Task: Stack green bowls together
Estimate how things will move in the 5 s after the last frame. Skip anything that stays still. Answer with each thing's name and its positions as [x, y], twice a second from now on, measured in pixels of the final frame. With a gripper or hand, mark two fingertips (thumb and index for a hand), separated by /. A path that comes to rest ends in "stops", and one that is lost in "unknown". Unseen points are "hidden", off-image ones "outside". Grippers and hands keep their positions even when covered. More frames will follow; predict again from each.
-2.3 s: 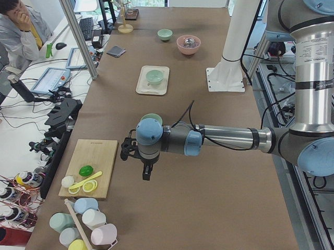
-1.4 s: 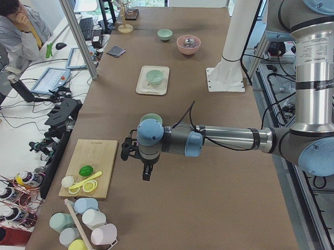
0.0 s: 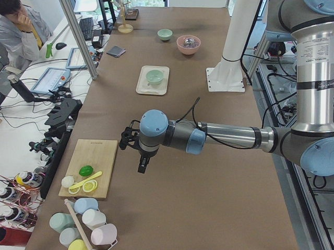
light green bowl: [165, 34] [165, 34] [165, 34] [165, 34] [165, 34] [165, 34] [164, 35] [162, 35] [154, 39] [147, 48] [146, 57]
person's hand: [19, 15]/[21, 11] [21, 18]/[24, 14] [20, 17]/[23, 11] [21, 17]/[24, 12] [23, 19]/[27, 14] [24, 20]/[27, 16] [19, 20]/[19, 18] [13, 20]/[10, 20] stops
robot's left gripper: [142, 169]/[148, 151] [144, 173]/[150, 154] [144, 171]/[151, 153] [144, 168]/[150, 150] [144, 168]/[150, 151] [143, 167]/[148, 150] [142, 167]/[147, 150] [141, 166]/[147, 148] [141, 150]/[145, 134] [141, 134]/[144, 120] [142, 133]/[145, 119]
robot's right gripper: [164, 2]/outside [164, 4]/outside [163, 5]/[160, 1] [161, 16]/[159, 12] [159, 28]/[159, 24] [160, 34]/[160, 29] [162, 35]/[162, 32] [162, 34]/[162, 33] [155, 37]/[155, 36] [149, 48]/[149, 48] [148, 60]/[149, 60]

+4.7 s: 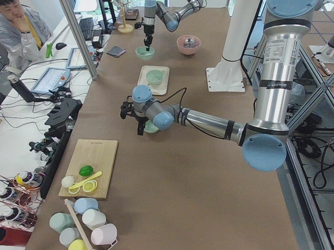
light green bowl: [145, 53] [148, 60] [150, 67] [152, 71] [154, 74] stops
light green bowl: [151, 123] [151, 123] [151, 123] [151, 123] [151, 123] [151, 123] [151, 123] [150, 122] [149, 113] [152, 91] [154, 75]
person's hand: [15, 20]/[11, 18] [14, 20]/[11, 18] [14, 20]/[10, 18] [14, 20]/[10, 18] [14, 20]/[10, 18] [15, 20]/[12, 18] [17, 20]/[17, 17] [20, 20]/[21, 16] [22, 20]/[24, 14] [24, 18]/[26, 12] [25, 17]/[27, 11]
robot's left gripper: [141, 133]/[144, 120] [143, 133]/[145, 120] [144, 134]/[145, 120] [144, 134]/[145, 120] [144, 132]/[144, 118] [148, 132]/[148, 120] [150, 137]/[149, 126] [150, 135]/[150, 130] [151, 124]/[151, 124] [147, 97]/[147, 97] [152, 76]/[152, 76]
robot's right gripper: [148, 52]/[148, 52] [151, 66]/[151, 66] [154, 68]/[154, 68] [155, 69]/[155, 68] [156, 68]/[158, 65] [151, 50]/[154, 48] [149, 40]/[152, 38] [149, 38]/[152, 36] [149, 37]/[151, 34] [149, 32]/[151, 29] [151, 30]/[152, 26]

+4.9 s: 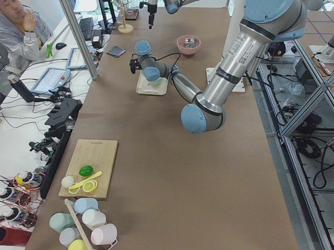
person's hand: [26, 17]/[28, 10] [23, 18]/[24, 13] [21, 19]/[21, 15] [21, 19]/[23, 13] [22, 19]/[25, 12] [20, 20]/[23, 15] [20, 20]/[24, 16] [19, 19]/[25, 14] [13, 16]/[10, 13] stops
robot's left gripper: [150, 80]/[150, 79] [153, 75]/[153, 74] [154, 74]/[154, 74] [153, 77]/[153, 68] [148, 85]/[149, 73] [137, 118]/[144, 107] [134, 164]/[145, 149] [141, 185]/[150, 167] [146, 182]/[153, 163] [144, 184]/[151, 165] [143, 184]/[150, 166]
robot's right gripper: [150, 30]/[152, 27] [151, 28]/[152, 25] [151, 27]/[152, 23] [150, 25]/[152, 22] [150, 20]/[150, 16] [152, 12]/[151, 7] [153, 11]/[152, 7] [153, 11]/[152, 7] [155, 11]/[154, 7] stops

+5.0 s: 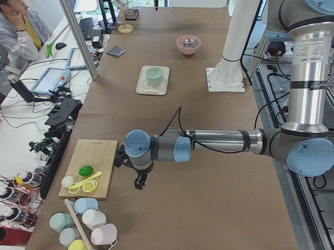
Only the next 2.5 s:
person's hand: [13, 16]/[9, 12] [17, 18]/[18, 14] [20, 20]/[22, 16] [18, 20]/[14, 17] [18, 20]/[15, 18] [22, 19]/[22, 17]
robot's left gripper: [143, 184]/[150, 166] [143, 190]/[149, 171] [146, 191]/[149, 171] [149, 189]/[150, 169] stops

